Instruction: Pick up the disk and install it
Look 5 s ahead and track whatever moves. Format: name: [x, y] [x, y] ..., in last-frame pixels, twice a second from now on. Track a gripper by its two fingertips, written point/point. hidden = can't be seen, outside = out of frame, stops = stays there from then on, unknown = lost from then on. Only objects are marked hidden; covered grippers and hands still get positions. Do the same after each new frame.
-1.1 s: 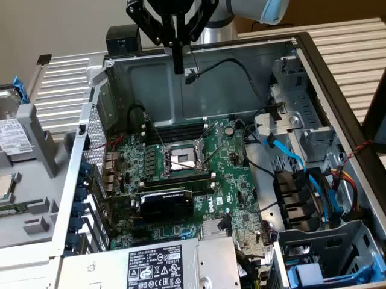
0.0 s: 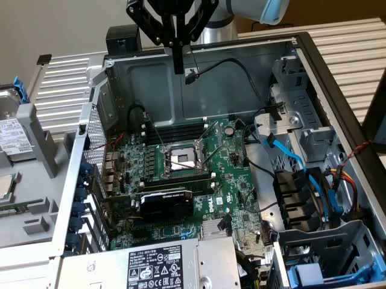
black robot gripper: [177, 73]/[182, 73] [173, 72]/[178, 72] [170, 71]/[175, 71] [167, 71]/[172, 71] [164, 70]/[168, 70] [158, 70]/[162, 70] [151, 69]/[156, 69] [144, 69]/[149, 69] [137, 68]/[142, 67] [130, 67]/[135, 66] [123, 65]/[128, 65]

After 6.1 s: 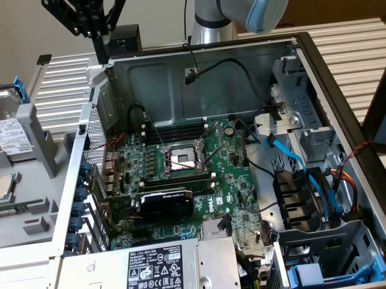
black robot gripper: [101, 63]/[106, 63] [87, 63]/[92, 63] [73, 64]/[78, 63] [60, 65]/[65, 64] [51, 63]/[55, 62] [42, 61]/[46, 60] [33, 58]/[37, 58] [23, 56]/[28, 56] [13, 55]/[18, 54] [2, 54]/[7, 53] outside

